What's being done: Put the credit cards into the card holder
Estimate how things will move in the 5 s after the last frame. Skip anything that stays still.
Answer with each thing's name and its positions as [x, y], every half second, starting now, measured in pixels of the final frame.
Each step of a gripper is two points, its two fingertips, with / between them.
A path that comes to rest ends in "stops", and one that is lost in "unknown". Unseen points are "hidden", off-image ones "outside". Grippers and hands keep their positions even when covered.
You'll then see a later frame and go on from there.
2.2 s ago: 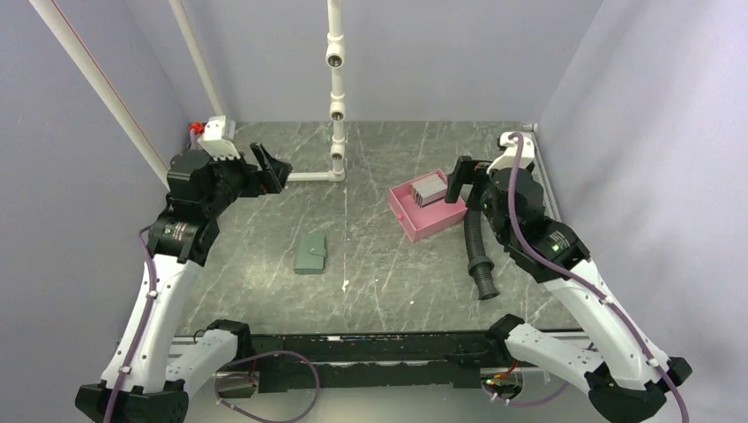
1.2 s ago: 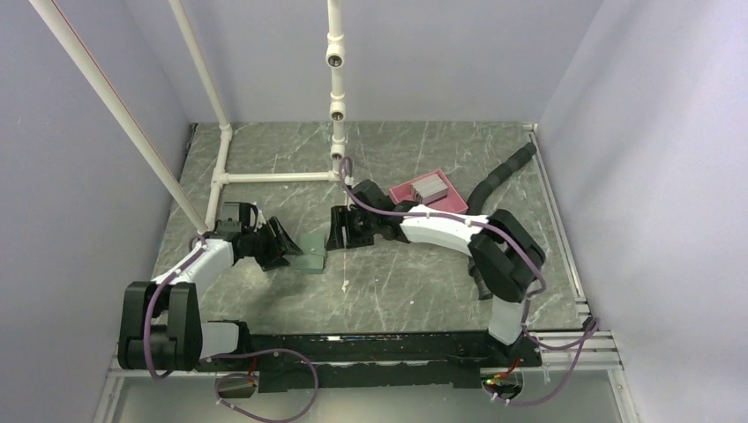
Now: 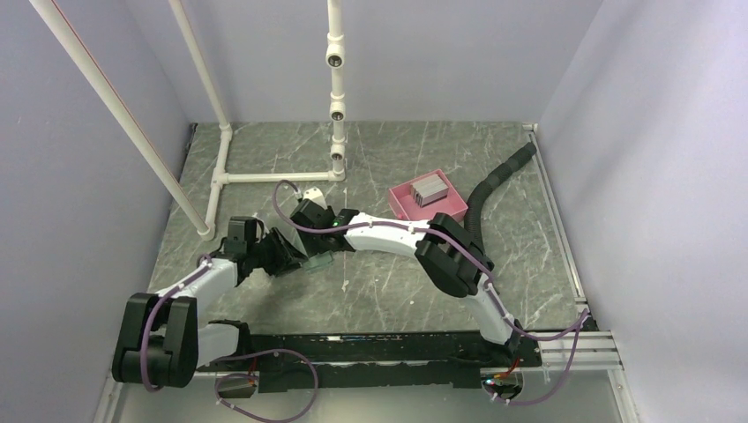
robot's left gripper: [299, 263]/[305, 257] [304, 237]/[304, 237] [308, 242]/[308, 242] [307, 243]/[307, 243] [303, 249]/[304, 248] [295, 250]/[302, 243] [286, 254]/[299, 242] [284, 265]/[302, 247] [283, 254]/[298, 240] [284, 261]/[298, 249] [287, 254]/[304, 239]
robot's right gripper: [313, 248]/[329, 240] [314, 246]/[324, 242] [325, 244]/[333, 242] [324, 239]/[335, 236] [331, 244]/[331, 244] [323, 237]/[324, 237] [318, 242]/[318, 241] stops

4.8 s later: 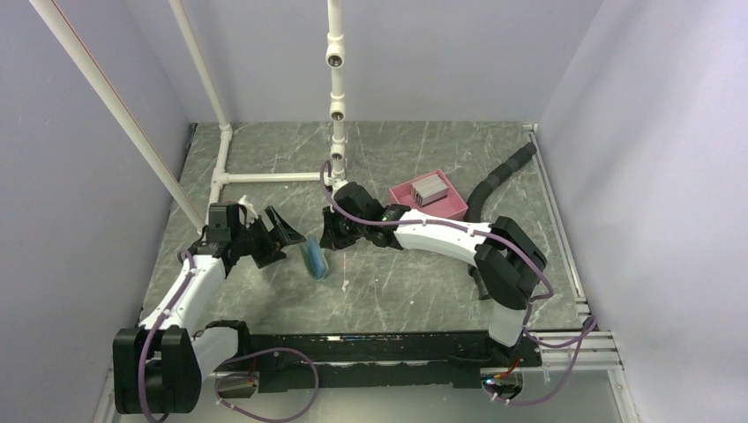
green card holder: [313, 258] [310, 259] [315, 263] [323, 260] [329, 259] [331, 257] [330, 255] [330, 256] [339, 257] stops
robot's left gripper: [286, 254]/[303, 238] [291, 259]/[309, 243] [293, 259]/[307, 247] [292, 261]/[309, 247] [298, 271]/[311, 257] [304, 267]/[316, 258] [321, 255]/[332, 248] [330, 248]/[337, 243] [330, 254]/[339, 247] [308, 260]/[319, 248] [304, 264]/[319, 249]
robot's right gripper: [322, 244]/[323, 244] [321, 245]/[321, 245] [318, 244]/[319, 244] [345, 244]/[346, 244] [364, 250]/[365, 249] [353, 247]/[363, 243] [347, 246]/[366, 238] [341, 241]/[365, 234] [367, 252]/[371, 251] [367, 248]/[368, 248] [364, 246]/[365, 246]

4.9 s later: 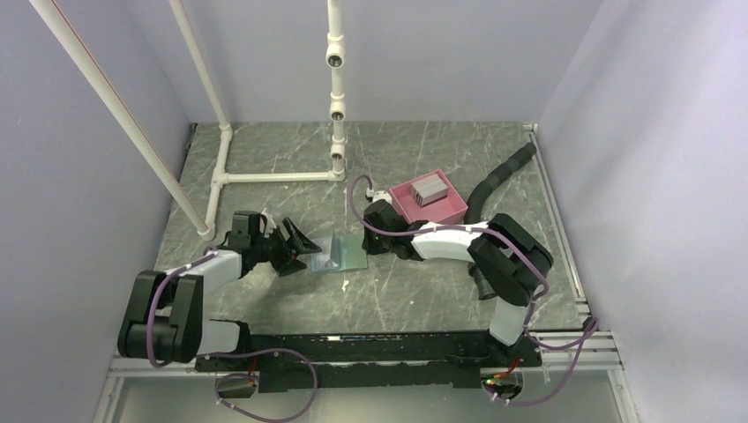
green card holder: [339, 252] [341, 249] [342, 250] [340, 250] [338, 251] [338, 252] [335, 256] [330, 260] stops
robot's left gripper: [305, 264]/[319, 249] [312, 258]/[322, 244] [321, 247]/[323, 240] [321, 247]/[327, 240] [312, 259]/[323, 250] [317, 240]/[339, 229] [313, 255]/[336, 248] [311, 261]/[311, 261] stops
robot's right gripper: [364, 246]/[365, 246] [363, 244]/[364, 244] [359, 243]/[360, 243] [353, 246]/[353, 246] [353, 253]/[362, 251] [352, 246]/[360, 244] [358, 250]/[364, 249] [350, 253]/[362, 249] [330, 258]/[346, 254] [328, 262]/[343, 259] [314, 259]/[323, 258]

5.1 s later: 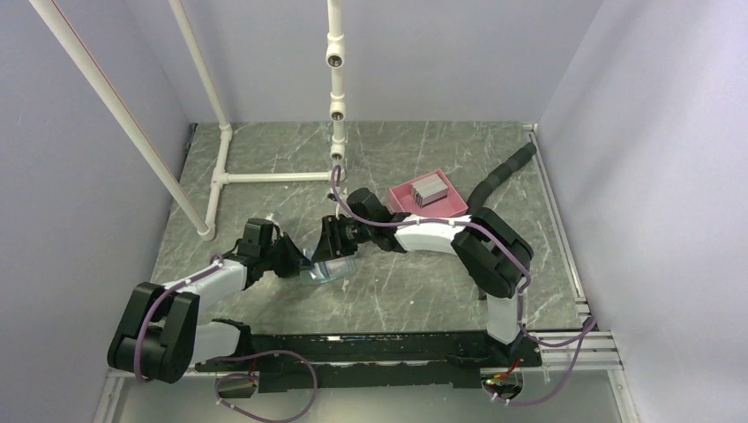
robot's left gripper: [312, 265]/[312, 264] [292, 280]/[309, 265] [282, 277]/[302, 260] [291, 273]/[301, 265] [295, 273]/[297, 271] [302, 267]/[303, 266] [310, 254]/[310, 254] stops
robot's right gripper: [313, 259]/[321, 258] [310, 264]/[319, 264] [314, 272]/[322, 270] [314, 268]/[322, 264] [317, 268]/[323, 265] [318, 267]/[324, 265] [315, 265]/[330, 260] [320, 261]/[339, 258] [318, 245]/[337, 247] [318, 245]/[333, 246] [325, 248]/[339, 248]

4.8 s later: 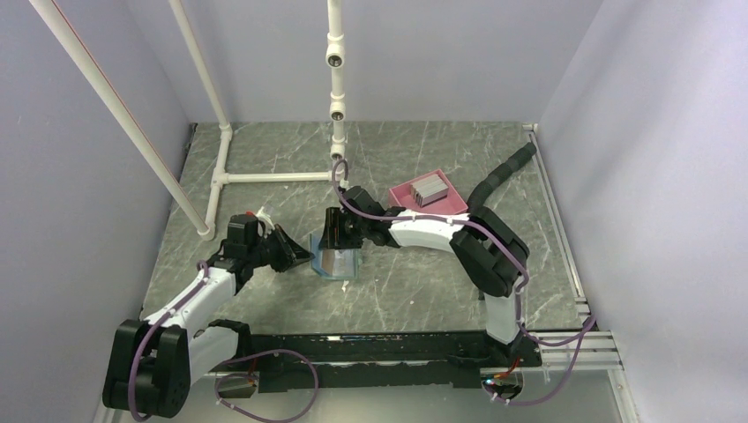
robot's left gripper: [313, 255]/[313, 255] [311, 257]/[311, 257] [298, 270]/[309, 260] [284, 258]/[303, 246] [293, 256]/[311, 244] [304, 243]/[319, 232] [314, 253]/[317, 251] [308, 269]/[310, 268] [306, 261]/[312, 256] stops
robot's right gripper: [321, 246]/[335, 246] [330, 252]/[336, 252] [328, 259]/[337, 259] [330, 264]/[345, 261] [317, 257]/[335, 253] [319, 260]/[341, 254] [338, 262]/[350, 258] [338, 263]/[345, 261] [411, 177]/[438, 194] [420, 184]/[442, 201] [422, 187]/[434, 199]

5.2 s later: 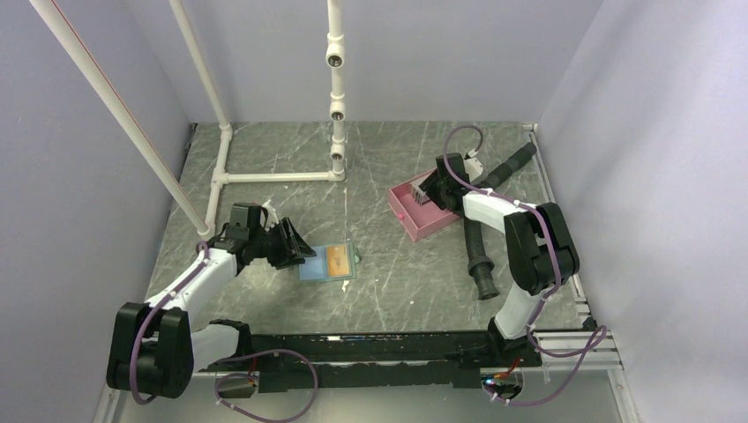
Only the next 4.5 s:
silver credit card: [427, 183] [426, 182] [425, 180] [403, 189] [364, 206] [336, 255] [335, 262] [331, 257] stops
robot's left gripper: [305, 259]/[315, 253] [305, 260]/[315, 253] [305, 259]/[315, 253] [302, 260]/[314, 252] [301, 266]/[312, 259] [301, 268]/[307, 264] stops
robot's right gripper: [424, 185]/[433, 195] [425, 186]/[432, 193] [428, 185]/[432, 189] [434, 191]/[435, 192] [370, 208]/[371, 208] [337, 257]/[338, 257] [342, 264]/[342, 264] [335, 258]/[335, 259] stops

